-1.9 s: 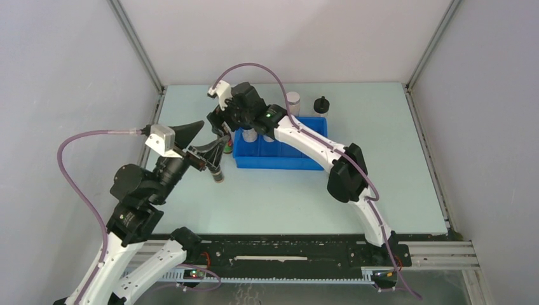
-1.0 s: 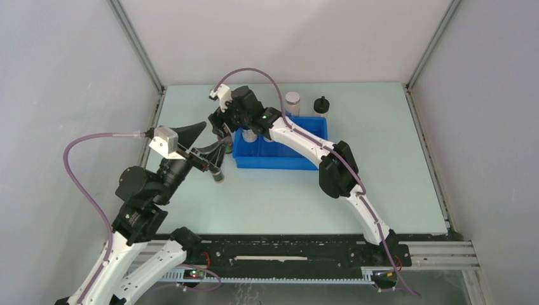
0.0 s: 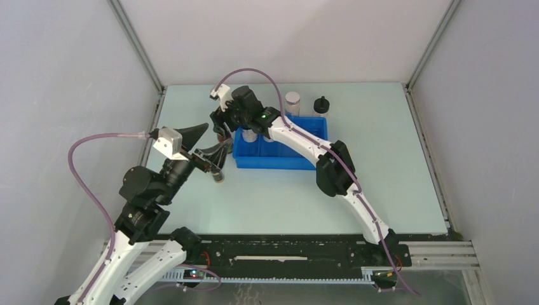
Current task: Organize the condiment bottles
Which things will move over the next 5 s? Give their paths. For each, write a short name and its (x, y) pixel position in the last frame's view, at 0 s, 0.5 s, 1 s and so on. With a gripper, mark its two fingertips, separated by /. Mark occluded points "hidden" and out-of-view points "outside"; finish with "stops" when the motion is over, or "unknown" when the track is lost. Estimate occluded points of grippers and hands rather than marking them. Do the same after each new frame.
red sauce bottle with yellow cap: (225, 139) (225, 139) (225, 139) (225, 139) (224, 138) (223, 133) (222, 123) (233, 121) (256, 122) (280, 118) (304, 114)
robot's left gripper: (210, 124)/(232, 137) (210, 124)/(233, 137) (210, 124)/(233, 137) (203, 123)/(226, 135) (196, 123)/(219, 134) (195, 123)/(218, 133) (197, 124)/(220, 133) (197, 126)/(219, 134) (202, 126)/(224, 133) stops
robot's right gripper: (215, 130)/(226, 116) (216, 127)/(222, 119) (217, 125)/(222, 119) (214, 129)/(219, 122) (212, 132)/(217, 124) (214, 128)/(219, 120) (212, 113)/(218, 104) (218, 106)/(224, 97) (248, 116)/(255, 108) (276, 107)/(285, 101) (299, 99)/(308, 95)

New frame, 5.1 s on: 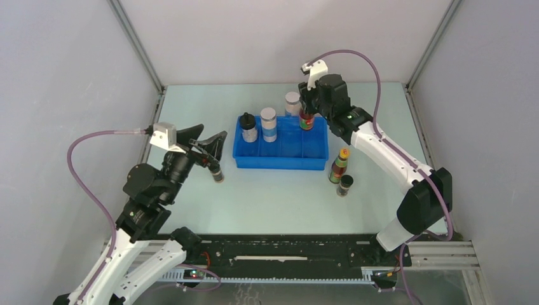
red sauce bottle with yellow cap: (307, 113) (310, 113) (312, 115) (312, 118) (312, 120) stops
robot's right gripper: (300, 98)/(310, 94) (305, 96)/(315, 93) (307, 99)/(317, 96) (308, 102)/(318, 99) (309, 104)/(318, 102) (309, 105)/(319, 103) (310, 105)/(319, 104) (310, 107)/(319, 106) (311, 107)/(320, 106) (308, 104)/(323, 103) (307, 103)/(324, 101)

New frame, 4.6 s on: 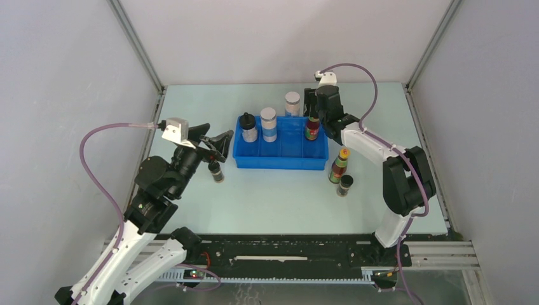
robot's left gripper: (210, 124)/(232, 130) (218, 120)/(242, 126) (252, 99)/(276, 109) (270, 95)/(291, 104) (273, 88)/(294, 96) (264, 80)/(287, 88) stops
robot's right gripper: (307, 104)/(324, 103) (307, 95)/(325, 94) (327, 71)/(348, 74) (333, 79)/(353, 84) (334, 77)/(353, 82) (324, 88)/(342, 91) (319, 95)/(339, 98) (316, 98)/(336, 100) (313, 99)/(333, 100) (313, 103)/(332, 103) (315, 104)/(329, 104)

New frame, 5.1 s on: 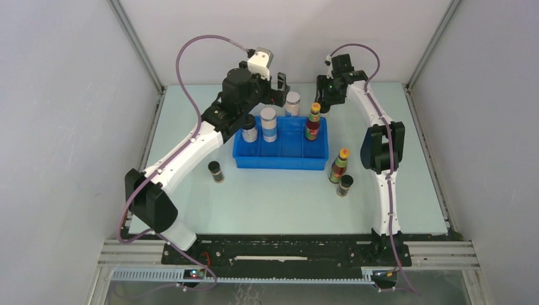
clear jar with black spout lid: (323, 107) (323, 107) (324, 106) (326, 104) (329, 101) (330, 94) (329, 83) (304, 96) (273, 127) (255, 145) (247, 147)
robot's left gripper: (264, 78)/(289, 87) (261, 78)/(286, 86) (256, 78)/(281, 86) (250, 79)/(276, 87) (249, 78)/(275, 85) (247, 80)/(273, 88) (239, 85)/(266, 91) (213, 92)/(242, 95) (186, 100)/(215, 98) (167, 103)/(196, 98) (167, 101)/(196, 97)
robot's right gripper: (315, 104)/(329, 104) (315, 104)/(329, 104) (316, 103)/(330, 104) (319, 98)/(333, 98) (323, 92)/(338, 93) (327, 86)/(342, 87) (328, 72)/(345, 72) (299, 80)/(317, 76) (259, 125)/(276, 115) (241, 144)/(257, 133) (235, 141)/(250, 131)

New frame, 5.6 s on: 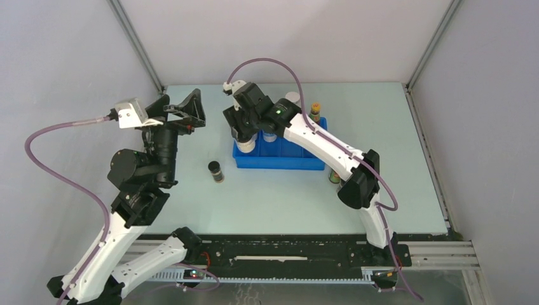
robot's left gripper: (169, 94)/(198, 89) (173, 89)/(201, 84) (174, 87)/(202, 83) (175, 88)/(203, 84) (180, 90)/(208, 87) (182, 90)/(210, 87) (187, 90)/(217, 88) (189, 91)/(219, 89) (182, 91)/(212, 89) (173, 84)/(201, 82) (185, 76)/(214, 76)
robot's right gripper: (235, 134)/(250, 125) (237, 135)/(251, 127) (237, 137)/(251, 129) (237, 140)/(250, 133) (240, 144)/(253, 137) (239, 144)/(252, 136) (238, 144)/(251, 136) (237, 143)/(254, 133) (234, 129)/(252, 118) (258, 96)/(279, 88) (279, 87)/(300, 83)

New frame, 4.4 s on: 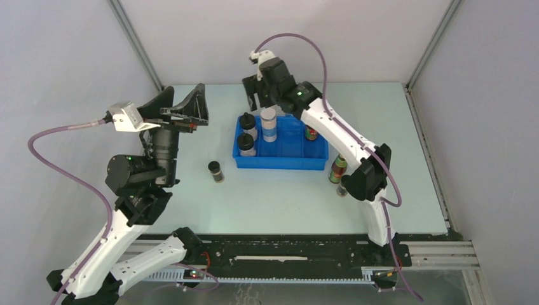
white shaker with blue label: hidden (292, 107) (292, 107) (292, 107) (292, 107) (293, 104) (293, 102) (293, 98) (289, 96) (285, 97) (278, 117)
robot's left gripper: (173, 86)/(202, 83) (183, 77)/(211, 76) (191, 74)/(221, 75) (198, 73)/(228, 73) (199, 72)/(229, 73) (201, 71)/(232, 72) (200, 71)/(231, 72) (198, 72)/(228, 73) (196, 75)/(227, 75) (191, 79)/(221, 78) (190, 82)/(219, 81)
robot's right gripper: (251, 101)/(271, 93) (278, 85)/(300, 81) (283, 90)/(304, 87) (283, 97)/(303, 93) (284, 100)/(303, 97) (288, 100)/(301, 98) (288, 100)/(301, 98) (288, 90)/(301, 87) (284, 74)/(299, 70) (279, 91)/(295, 84) (269, 131)/(283, 122)

